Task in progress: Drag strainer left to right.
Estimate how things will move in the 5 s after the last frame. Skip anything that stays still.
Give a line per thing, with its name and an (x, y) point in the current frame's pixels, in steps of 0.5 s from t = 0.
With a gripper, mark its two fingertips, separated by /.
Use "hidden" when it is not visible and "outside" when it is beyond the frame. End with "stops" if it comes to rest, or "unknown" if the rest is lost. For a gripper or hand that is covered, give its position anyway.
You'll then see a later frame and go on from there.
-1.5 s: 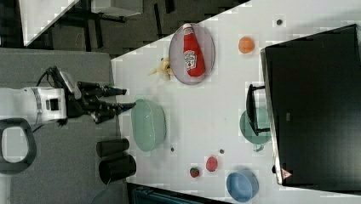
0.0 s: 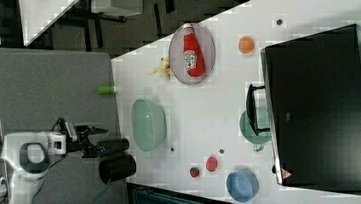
green oval strainer: (148, 125) (148, 125) (150, 125) (152, 125) (157, 128) (167, 128) (184, 126) (199, 124) (206, 123) (212, 122) (217, 121)
black robot gripper: (108, 131)/(110, 150) (130, 122)/(133, 141) (146, 117)/(149, 137) (155, 114)/(158, 134) (161, 115)/(163, 136) (171, 115)/(174, 136) (191, 112)/(192, 135) (208, 109)/(209, 133) (209, 107)/(212, 131) (211, 105)/(216, 129) (201, 104)/(208, 129)

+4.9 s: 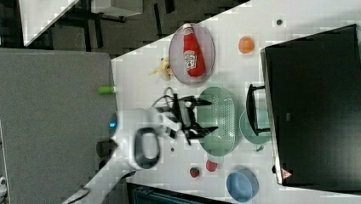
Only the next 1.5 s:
black robot gripper: (212, 103)/(218, 127) (167, 108)/(176, 133) (131, 118)/(142, 145) (104, 130)/(117, 159)

